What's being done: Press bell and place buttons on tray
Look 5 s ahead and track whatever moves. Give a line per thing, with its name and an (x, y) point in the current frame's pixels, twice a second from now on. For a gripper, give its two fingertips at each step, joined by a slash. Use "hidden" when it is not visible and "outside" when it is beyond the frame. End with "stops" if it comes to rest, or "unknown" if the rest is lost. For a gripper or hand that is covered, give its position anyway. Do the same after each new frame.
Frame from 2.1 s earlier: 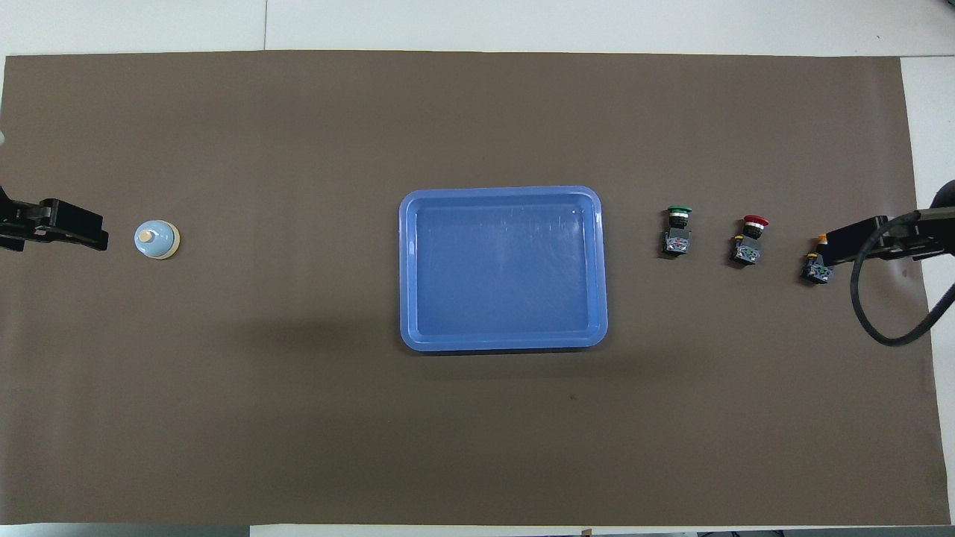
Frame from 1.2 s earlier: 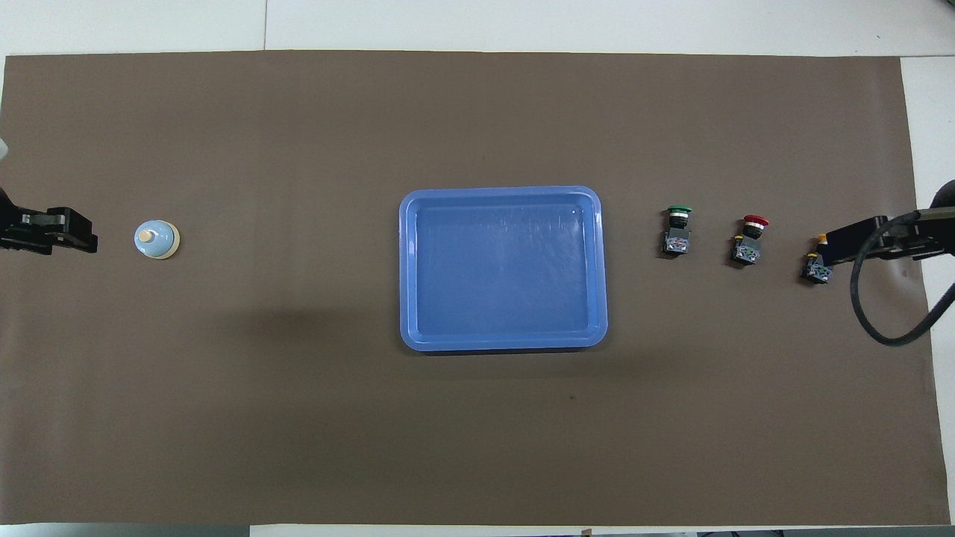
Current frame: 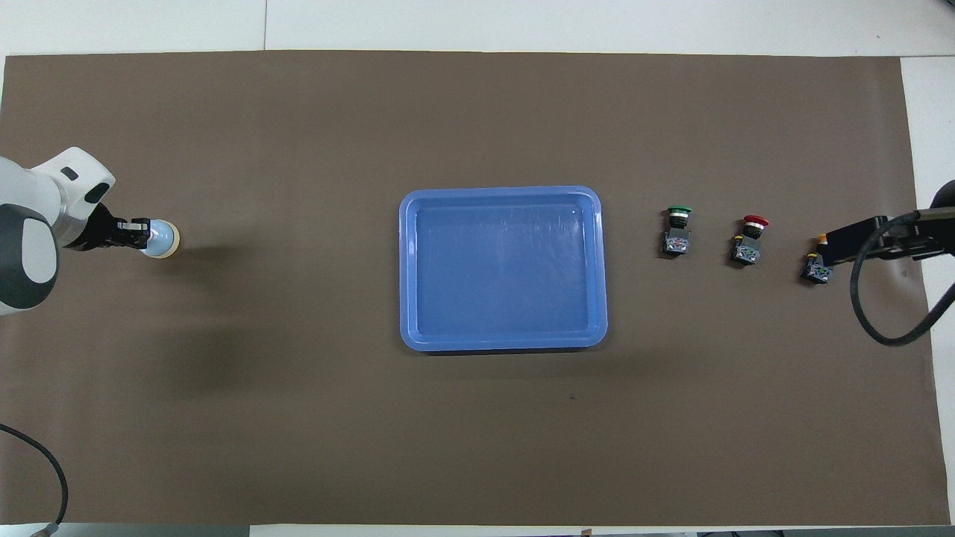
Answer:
robot's left gripper: (130, 238)/(129, 238) (128, 236)/(75, 238) (74, 269)/outside (93, 280)/(15, 283) (96, 289)/(17, 291) (90, 294)/(10, 296) (91, 285)/(10, 287) (91, 277)/(10, 279) stops
robot's right gripper: (912, 251)/(829, 256) (912, 251)/(829, 256) (912, 251)/(829, 256) (912, 251)/(829, 256) (912, 251)/(829, 256) (912, 251)/(829, 256) (907, 263)/(825, 271) (917, 251)/(834, 259) (803, 243)/(738, 249) (715, 235)/(661, 235) (705, 241)/(655, 241)

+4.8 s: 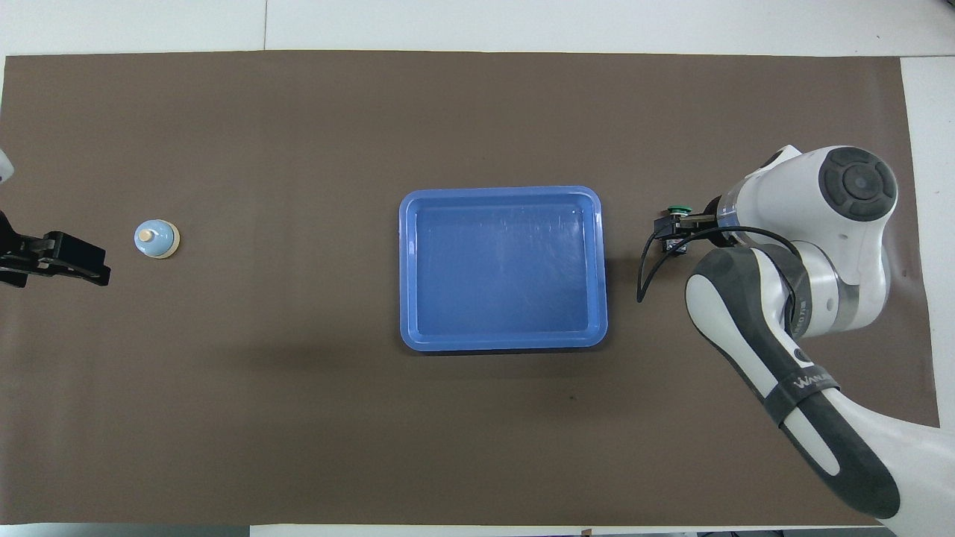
green push button: (677, 231) (677, 231) (667, 223) (645, 204) hidden hidden hidden (551, 251) stops
robot's right gripper: (709, 240)/(657, 240) (695, 242)/(657, 242) (682, 235)/(660, 236) (600, 233)/(575, 234) (571, 248)/(548, 249) (563, 264)/(533, 263) (632, 237)/(575, 229) (769, 210)/(711, 199) (780, 250)/(728, 236) (765, 261)/(726, 251) (758, 255)/(735, 250)

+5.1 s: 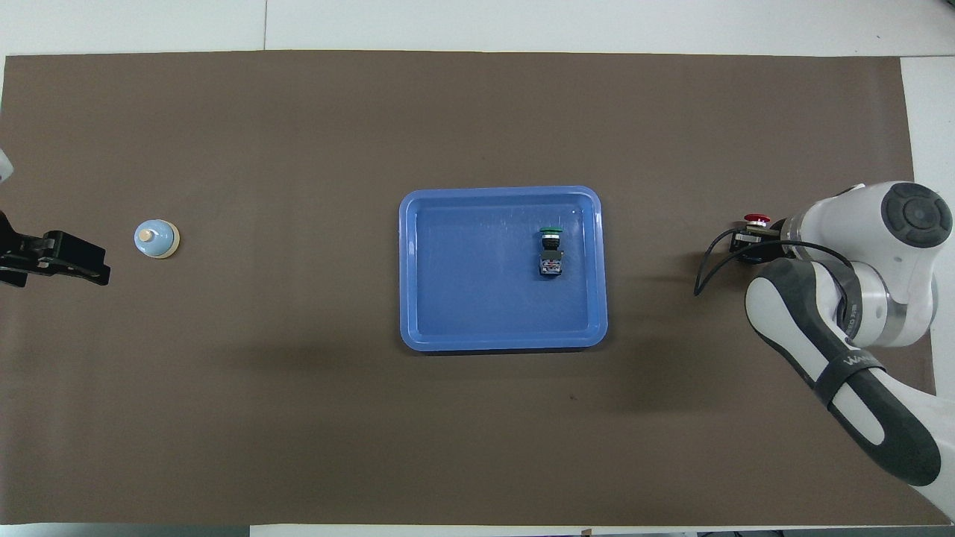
red push button: (752, 239) (592, 229) hidden hidden hidden (506, 257) stops
yellow push button: hidden (822, 260) (822, 260) (822, 260) (822, 260) hidden (822, 260) (822, 260) (825, 260) (820, 255) (742, 230)
robot's right gripper: (760, 241)/(737, 237) (620, 242)/(595, 240) (525, 270)/(501, 268) (515, 272)/(493, 269) (557, 263)/(504, 251) (734, 212)/(674, 202) (853, 226)/(795, 216) (854, 262)/(801, 249) (842, 274)/(800, 262) (819, 265)/(797, 260) (769, 218)/(743, 215)

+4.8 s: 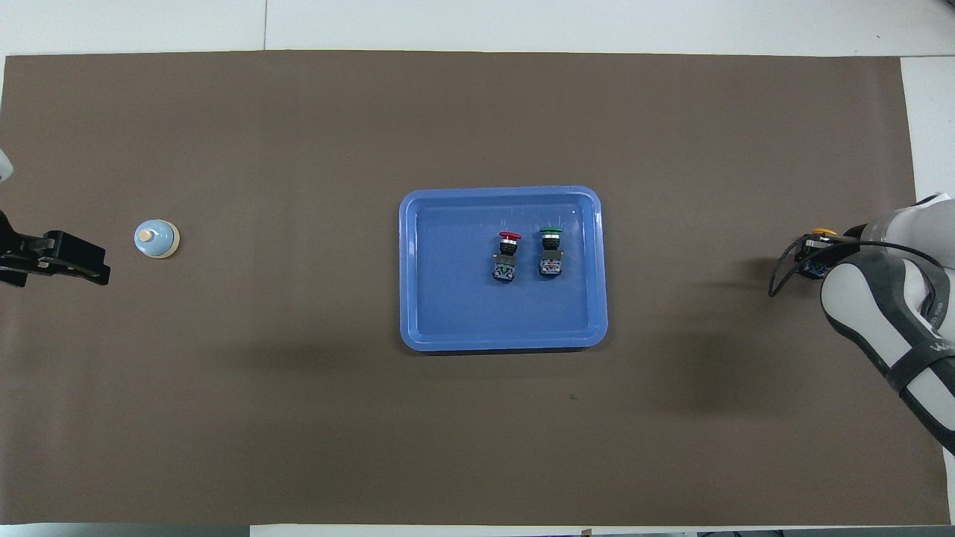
yellow push button: (818, 254) (679, 210) hidden hidden hidden (461, 264) stops
robot's right gripper: (812, 241)/(789, 237) (668, 221)/(642, 218) (529, 264)/(503, 260) (464, 269)/(441, 266) (470, 272)/(444, 267) (504, 254)/(449, 237) (654, 205)/(589, 197) (784, 194)/(714, 197) (875, 237)/(793, 240) (870, 249)/(789, 252) (880, 248)/(799, 251)

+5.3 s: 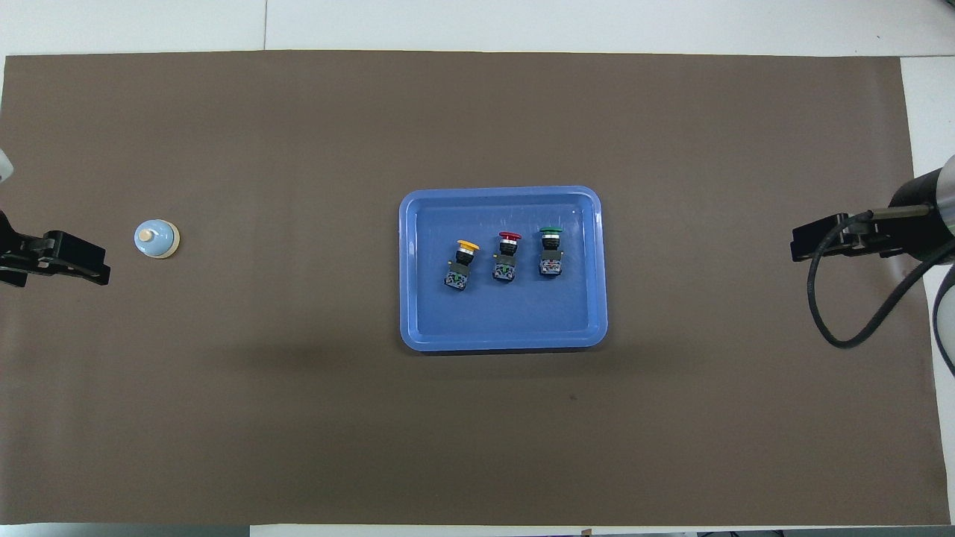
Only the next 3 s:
robot's left gripper: (88, 272)/(7, 275) (74, 248)/(33, 253) (107, 241)/(106, 241) (124, 231)/(123, 231) (115, 224)/(86, 227) (97, 253)/(21, 260) (95, 261)/(19, 268)

